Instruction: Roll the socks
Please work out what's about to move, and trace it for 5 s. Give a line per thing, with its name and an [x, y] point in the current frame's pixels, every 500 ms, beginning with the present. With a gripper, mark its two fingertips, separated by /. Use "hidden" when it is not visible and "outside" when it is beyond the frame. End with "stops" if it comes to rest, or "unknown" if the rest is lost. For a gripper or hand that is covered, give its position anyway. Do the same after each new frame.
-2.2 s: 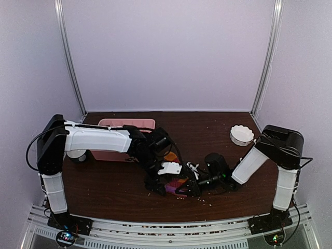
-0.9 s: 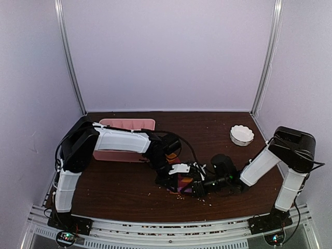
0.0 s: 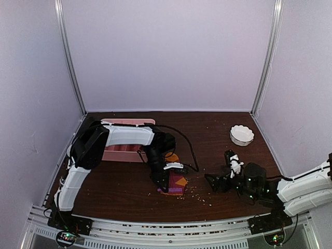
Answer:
robot's left gripper: [167, 191]/[166, 192] [170, 190]/[170, 191] [170, 191]/[170, 191] [169, 188]/[168, 193] [169, 172]/[164, 188] [172, 180]/[169, 189] [174, 184]/[172, 187] [176, 187]/[176, 188] [173, 189]/[173, 190] [169, 193]/[168, 193] [170, 191]/[170, 192]
robot's right gripper: [205, 176]/[220, 168] [189, 212]/[193, 199] [177, 196]/[178, 187] [177, 191]/[177, 190] [179, 191]/[179, 190] [178, 190]/[179, 189] [179, 189]/[179, 189] [185, 190]/[188, 187] [199, 182]/[201, 179] [207, 161]/[221, 155] [192, 202]/[202, 181]

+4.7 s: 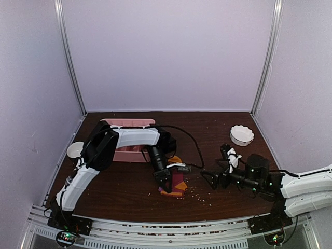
robot's left gripper: [169, 192]/[169, 193] [170, 191]/[170, 192] [170, 190]/[170, 191] [169, 189]/[169, 190] [167, 158]/[165, 174] [164, 148]/[163, 167] [159, 139]/[161, 159] [170, 177]/[168, 185] [171, 184]/[171, 186] [172, 188]/[172, 189] [168, 188]/[168, 189]
robot's right gripper: [201, 174]/[214, 162] [183, 204]/[188, 188] [174, 201]/[175, 190] [174, 193]/[174, 191] [173, 192]/[173, 191] [175, 191]/[175, 190] [175, 191]/[176, 191] [176, 191]/[176, 190] [178, 191]/[178, 190] [189, 195]/[190, 192] [192, 192]/[202, 178]

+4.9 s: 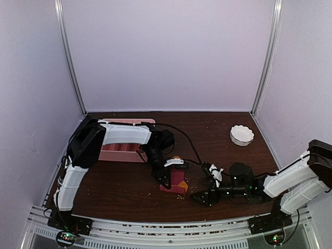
robot's left gripper: [169, 188]/[169, 189] [171, 187]/[171, 188] [171, 187]/[171, 187] [171, 187]/[171, 187] [168, 183]/[169, 188] [164, 171]/[161, 181] [166, 164]/[165, 176] [169, 168]/[165, 180] [171, 183]/[166, 193] [174, 180]/[169, 189] [173, 180]/[170, 188]
robot's right gripper: [190, 196]/[200, 182] [199, 190]/[214, 176] [179, 201]/[184, 185] [175, 191]/[175, 186] [174, 187]/[174, 186] [172, 189]/[173, 188] [174, 192]/[174, 192] [177, 187]/[177, 186] stops

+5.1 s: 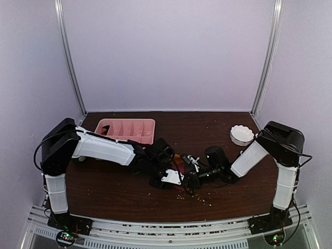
maroon and orange sock: [177, 175] [176, 175] [175, 175] [174, 175] [172, 176] [171, 177] [170, 178] [169, 178] [167, 178] stops
robot's left gripper: [174, 180]/[170, 188] [174, 182]/[173, 184] [169, 183]/[168, 185] [167, 183]/[167, 185] [166, 183]/[165, 185] [165, 184]/[165, 186] [164, 185]/[163, 187] [163, 185]/[162, 187] [162, 186]/[161, 188] [161, 184]/[158, 191] [160, 175]/[157, 181]
robot's right gripper: [179, 185]/[179, 185] [180, 185]/[180, 185] [190, 182]/[201, 174] [190, 179]/[202, 166] [179, 202]/[183, 178] [176, 195]/[180, 174] [195, 190]/[207, 172] [179, 198]/[183, 185] [172, 193]/[173, 187] [171, 190]/[171, 190] [171, 196]/[171, 195]

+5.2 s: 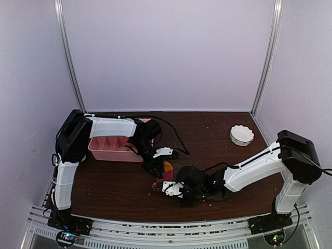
maroon and orange sock: [165, 179] [163, 179] [163, 179] [162, 178] [161, 178] [160, 178] [159, 179] [159, 179] [158, 179] [162, 181] [168, 183]
robot's left gripper: [163, 173]/[162, 178] [167, 174]/[165, 179] [170, 164]/[168, 170] [162, 157]/[160, 163] [154, 176]/[152, 180] [160, 176]/[160, 180] [163, 177]/[163, 179] [166, 182]/[166, 183] [161, 166]/[161, 170] [152, 174]/[152, 176] [166, 177]/[166, 179]
robot's right gripper: [171, 195]/[172, 194] [170, 193]/[170, 193] [172, 192]/[172, 192] [172, 192]/[172, 191] [168, 191]/[168, 191] [167, 192]/[168, 191] [166, 191]/[166, 191] [166, 191]/[167, 191] [167, 190]/[167, 191] [173, 193]/[173, 193] [175, 196]/[175, 196]

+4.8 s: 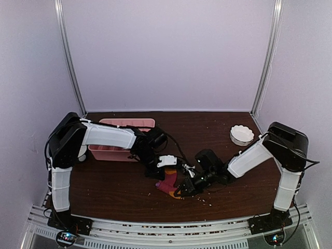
maroon and orange sock: [169, 184] [167, 182] [168, 182] [166, 180] [163, 180] [163, 180] [163, 180] [163, 179] [162, 181] [162, 182] [163, 186]
robot's left gripper: [164, 178]/[164, 180] [161, 177]/[161, 178] [164, 177]/[164, 178] [162, 178]/[162, 179] [161, 155]/[161, 161] [164, 187]/[163, 188] [160, 186]/[160, 186] [158, 176]/[158, 177] [159, 181]/[158, 182] [158, 182]/[157, 182] [165, 176]/[165, 176]
robot's right gripper: [176, 196]/[176, 196] [173, 195]/[174, 195] [174, 194]/[174, 194] [171, 192]/[172, 192] [170, 192]/[170, 192] [170, 191]/[171, 192] [170, 191]/[171, 191] [170, 191]/[171, 191] [170, 191]/[171, 191] [169, 191]/[170, 191] [174, 198]/[174, 198]

